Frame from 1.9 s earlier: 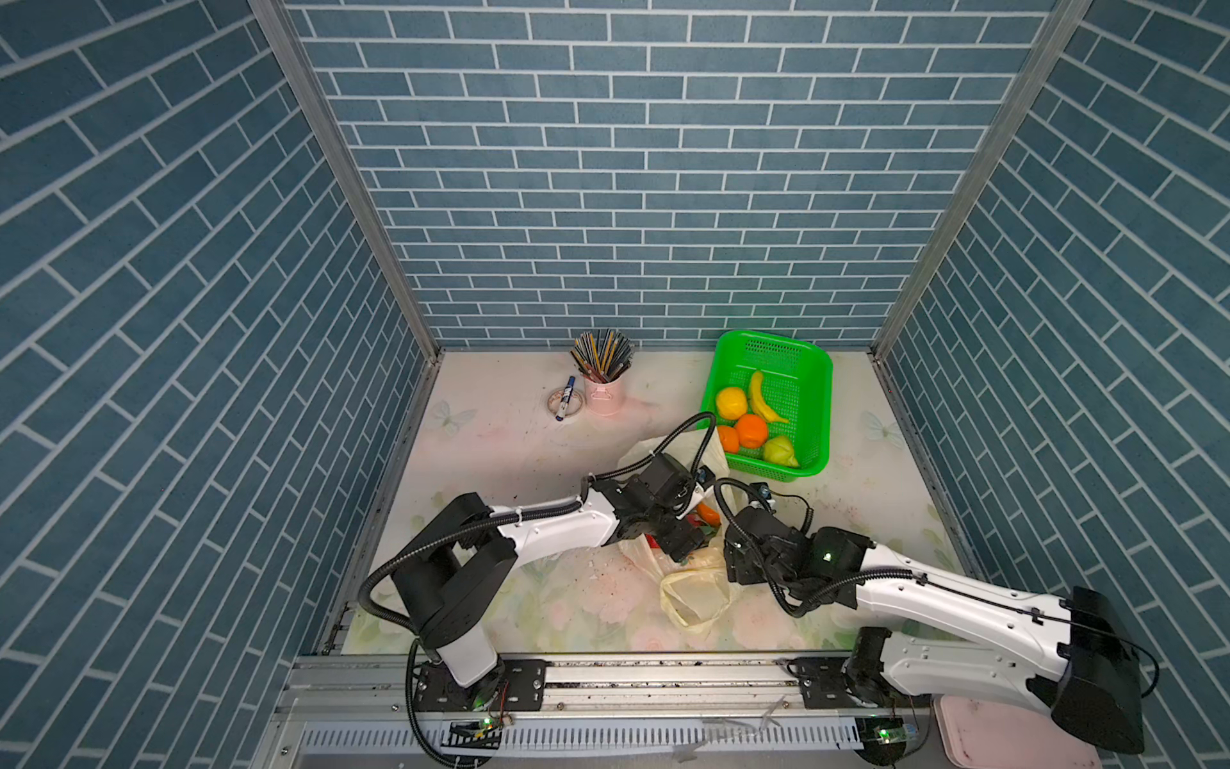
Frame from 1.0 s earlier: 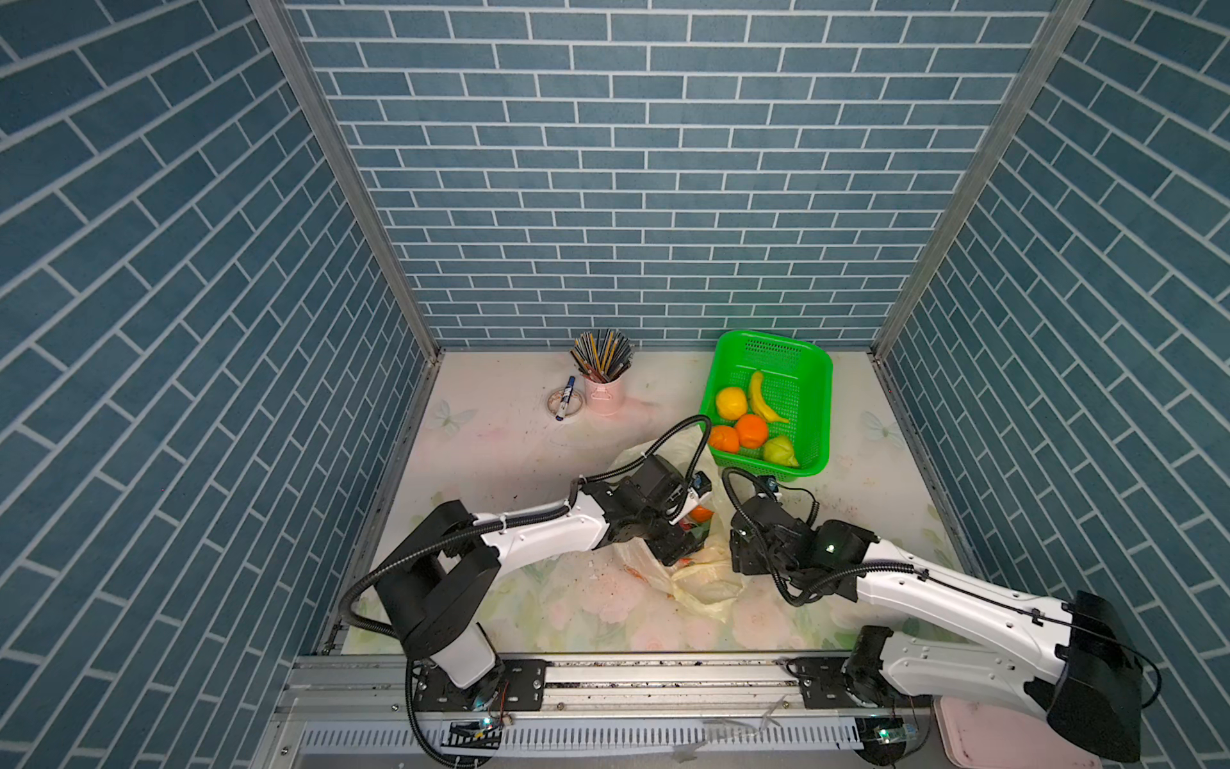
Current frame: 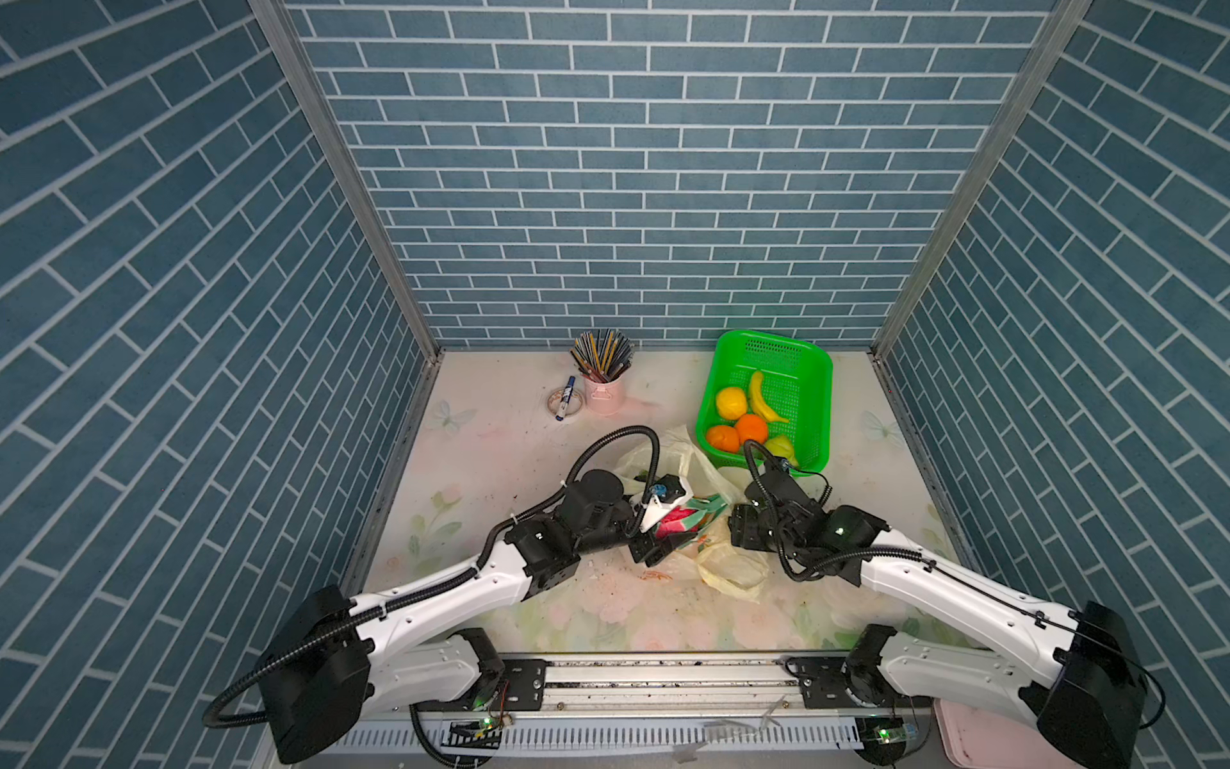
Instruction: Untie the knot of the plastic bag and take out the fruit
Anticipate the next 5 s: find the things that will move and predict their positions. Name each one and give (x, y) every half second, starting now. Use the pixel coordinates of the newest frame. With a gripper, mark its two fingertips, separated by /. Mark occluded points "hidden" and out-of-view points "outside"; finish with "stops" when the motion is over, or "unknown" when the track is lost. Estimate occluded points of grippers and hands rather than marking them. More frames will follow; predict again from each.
pale yellow plastic bag: (688, 517) (688, 511) (665, 515) (662, 508) (667, 504) (673, 513) stops
pink dragon fruit: (684, 517) (682, 515) (671, 494) (682, 474) (690, 463) (695, 458) (702, 457) (705, 455) (708, 450) (714, 442) (734, 421)
robot's left gripper: (677, 492)/(695, 534) (677, 486)/(695, 530) (665, 465)/(687, 512) (673, 445)/(698, 489) (681, 438)/(706, 481) (692, 427)/(713, 474) (706, 426)/(724, 474) (714, 419)/(730, 467) (715, 417)/(730, 464) (708, 404)/(731, 457) (658, 379)/(697, 426)
robot's right gripper: (730, 521)/(766, 525) (733, 520)/(753, 525) (697, 521)/(711, 524) (700, 502)/(730, 510) (724, 489)/(750, 494) (732, 467)/(747, 467) (706, 445)/(721, 448) (695, 436)/(711, 442) (695, 437)/(709, 442) (709, 428)/(723, 436) (756, 373)/(774, 386)

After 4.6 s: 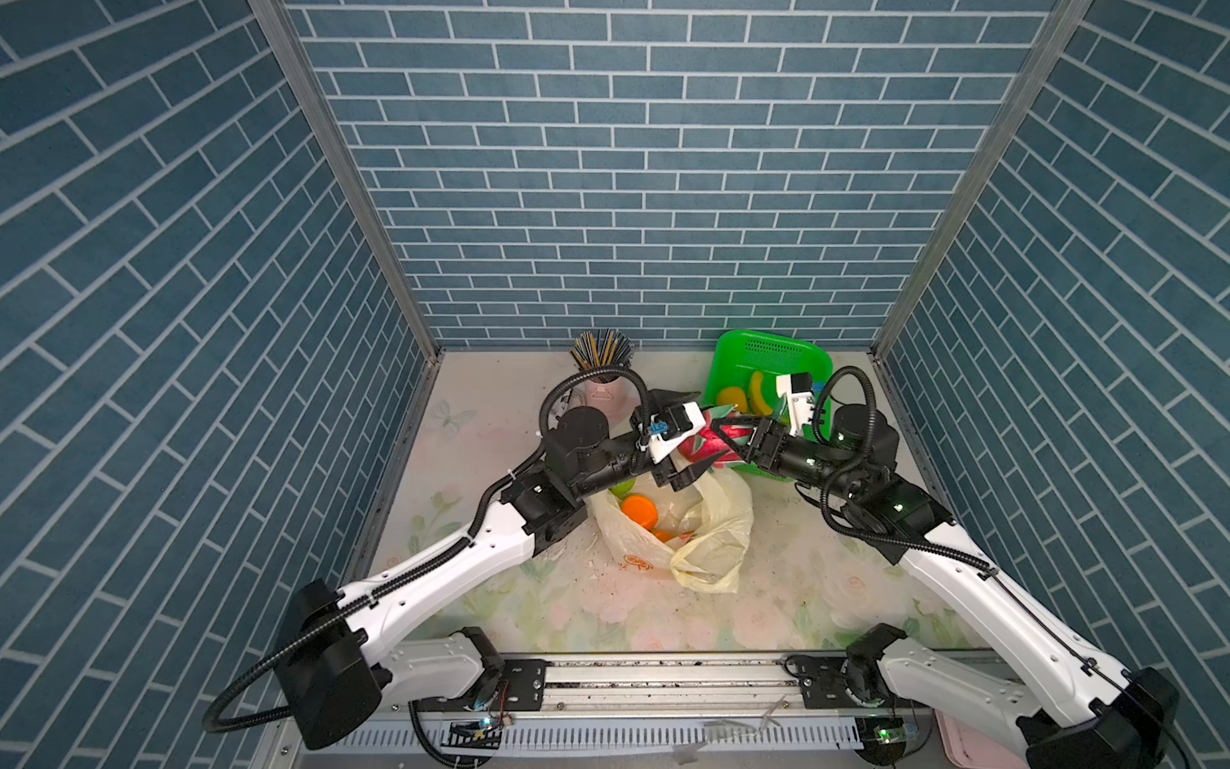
pink dragon fruit: (715, 440) (739, 417) (762, 393) (786, 369) (789, 380) stops
robot's left gripper: (701, 396)/(727, 450) (652, 385)/(692, 429) (634, 405)/(674, 443) (634, 418)/(672, 455) (626, 441)/(662, 479) (622, 451)/(658, 487) (631, 476)/(664, 508) (663, 496)/(693, 519) (652, 503)/(679, 517) (621, 559)/(646, 571) (625, 523)/(657, 530)
robot's right gripper: (715, 423)/(730, 432) (761, 358)/(783, 371) (771, 350)/(808, 351) (778, 351)/(812, 350) (775, 370)/(809, 368) (775, 369)/(818, 368) (768, 358)/(816, 359) (703, 437)/(746, 430) (688, 520)/(732, 507) (693, 572)/(734, 555) (692, 583)/(732, 566)

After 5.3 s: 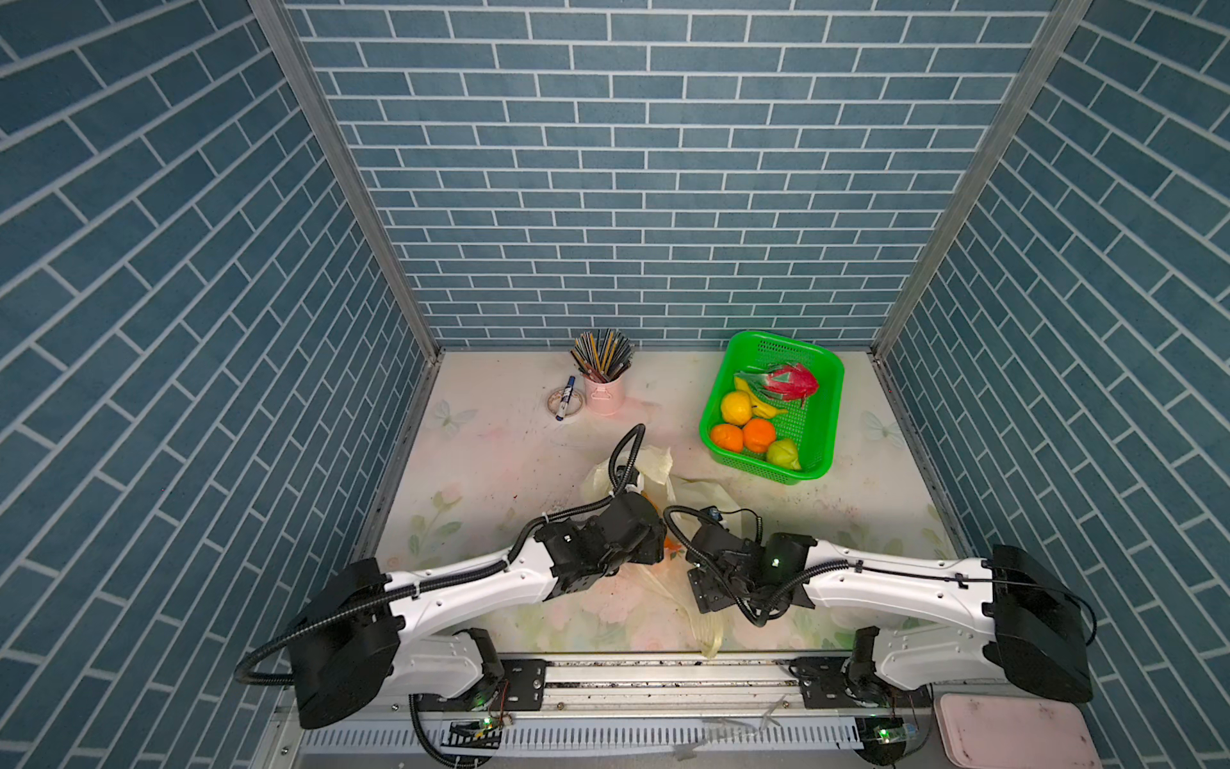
orange: (667, 544) (667, 544) (667, 544) (659, 536) (651, 522) (653, 513) (660, 513) (675, 511) (701, 506) (709, 498) (754, 425)
robot's left gripper: (634, 527)/(665, 530) (632, 540)/(671, 542) (639, 542)/(670, 544) (642, 527)/(672, 529) (633, 508)/(666, 510) (644, 501)/(671, 510) (656, 497)/(677, 521) (678, 490)/(693, 528) (704, 483)/(716, 526) (702, 469)/(722, 532) (659, 447)/(694, 499)
robot's right gripper: (693, 588)/(731, 574) (692, 588)/(730, 573) (691, 587)/(729, 573) (701, 587)/(724, 579) (715, 600)/(721, 599) (685, 585)/(721, 576) (705, 525)/(739, 523) (715, 513)/(740, 505) (686, 515)/(710, 504) (695, 499)/(711, 492) (754, 404)/(778, 406)

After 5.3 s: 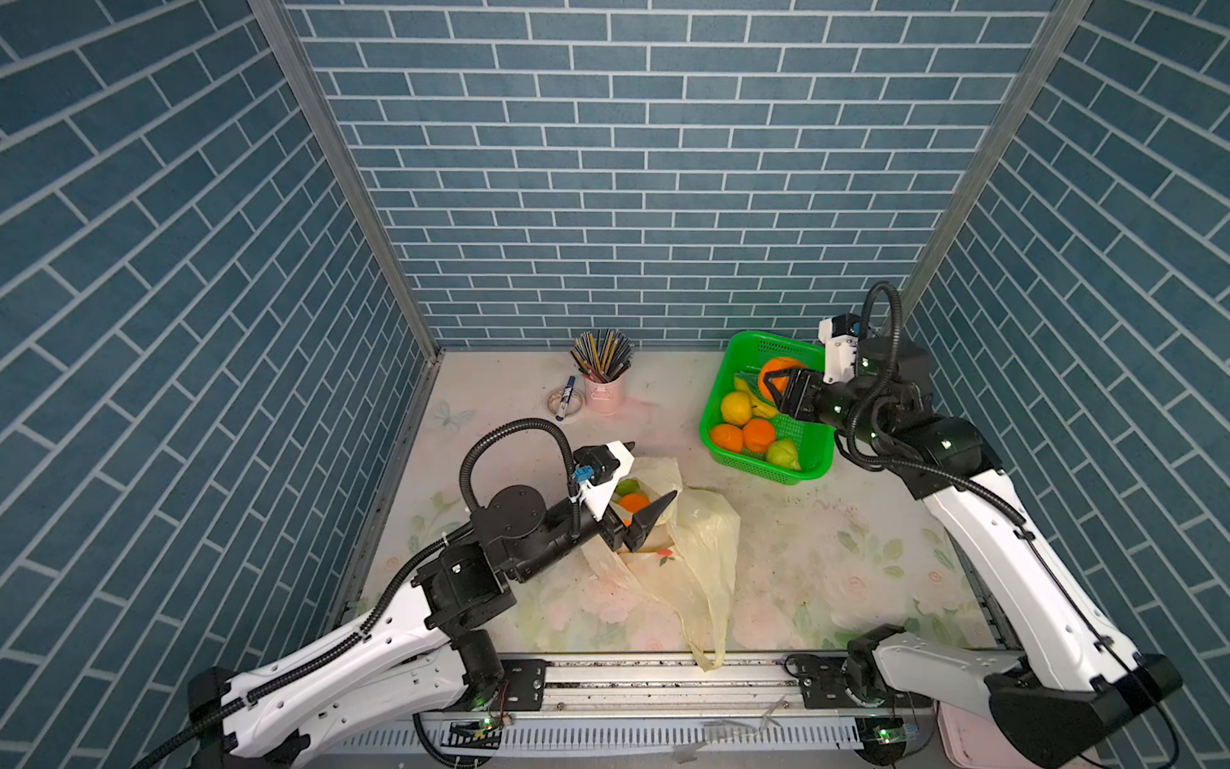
pale yellow plastic bag: (671, 546) (671, 546) (671, 546) (671, 546) (671, 546) (671, 546) (671, 546) (670, 544) (665, 536) (658, 528) (656, 523)
orange: (780, 381) (797, 395) (805, 408) (799, 417) stops
robot's left gripper: (637, 447)/(676, 493) (646, 461)/(680, 510) (650, 470)/(681, 520) (646, 472)/(677, 522) (647, 473)/(678, 522) (662, 503)/(688, 543) (677, 550)/(703, 577) (633, 514)/(660, 524) (624, 503)/(651, 509) (621, 485)/(658, 498) (627, 484)/(656, 495)
robot's right gripper: (767, 377)/(795, 381) (787, 399)/(814, 403) (788, 402)/(814, 403) (780, 415)/(812, 415) (774, 387)/(814, 387) (748, 401)/(791, 402) (732, 485)/(769, 481) (694, 518)/(732, 509) stops

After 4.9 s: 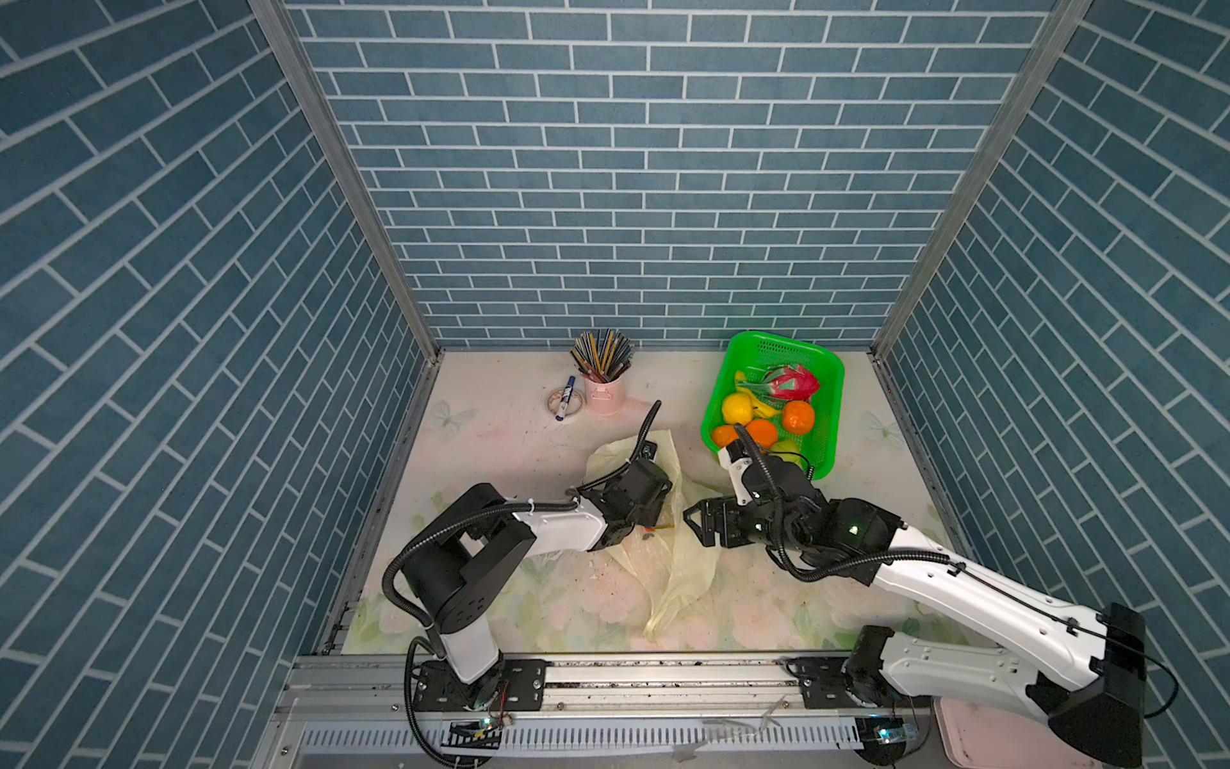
orange: hidden hidden (644, 502) (637, 506) (641, 505) (653, 490) (669, 486) (680, 492) (715, 446) (751, 441) (786, 435)
robot's left gripper: (625, 483)/(654, 494) (633, 481)/(662, 493) (631, 485)/(660, 498) (628, 503)/(654, 522) (632, 488)/(656, 515) (646, 468)/(668, 502) (672, 465)/(691, 505) (683, 472)/(701, 513) (667, 460)/(697, 512) (650, 467)/(683, 516) (651, 475)/(683, 523)
robot's right gripper: (684, 516)/(724, 509) (679, 512)/(723, 506) (670, 501)/(701, 497) (682, 482)/(713, 482) (676, 483)/(714, 485) (707, 469)/(738, 470) (679, 474)/(698, 472) (673, 480)/(684, 479) (712, 429)/(725, 430) (768, 377)/(786, 383) (799, 400)/(819, 405)

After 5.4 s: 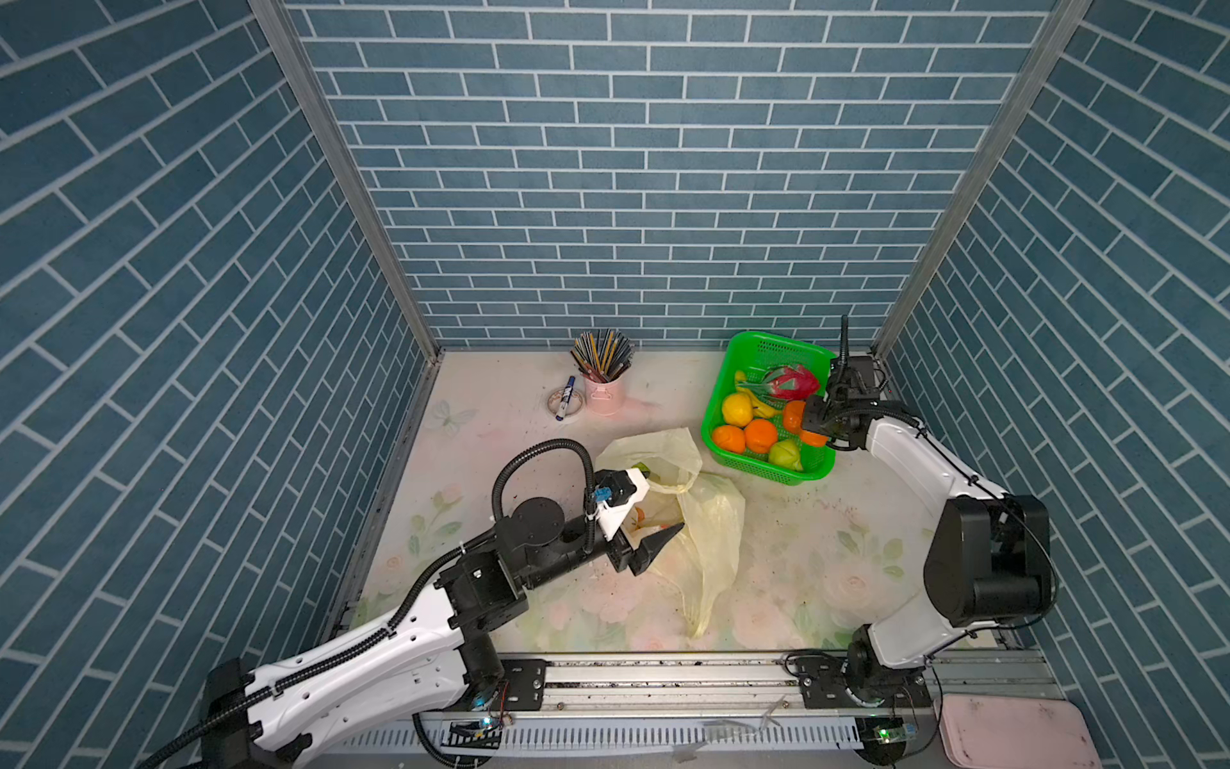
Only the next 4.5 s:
pale yellow plastic bag: (678, 521) (678, 521) (678, 521) (678, 521) (676, 519) (672, 516) (668, 513) (657, 517) (641, 513) (648, 509)
robot's left gripper: (652, 477)/(683, 525) (652, 477)/(683, 524) (650, 475)/(683, 521) (631, 473)/(667, 502) (638, 492)/(662, 505) (644, 530)/(660, 535) (626, 501)/(642, 503) (616, 478)/(646, 482) (621, 463)/(658, 479) (644, 455)/(667, 466)
robot's right gripper: (807, 414)/(827, 419) (797, 422)/(817, 426) (785, 427)/(816, 432) (760, 393)/(798, 395) (708, 455)/(743, 442) (677, 501)/(714, 482) (663, 470)/(666, 468) (644, 470)/(645, 470) (634, 465)/(634, 466) (651, 466)/(651, 467)

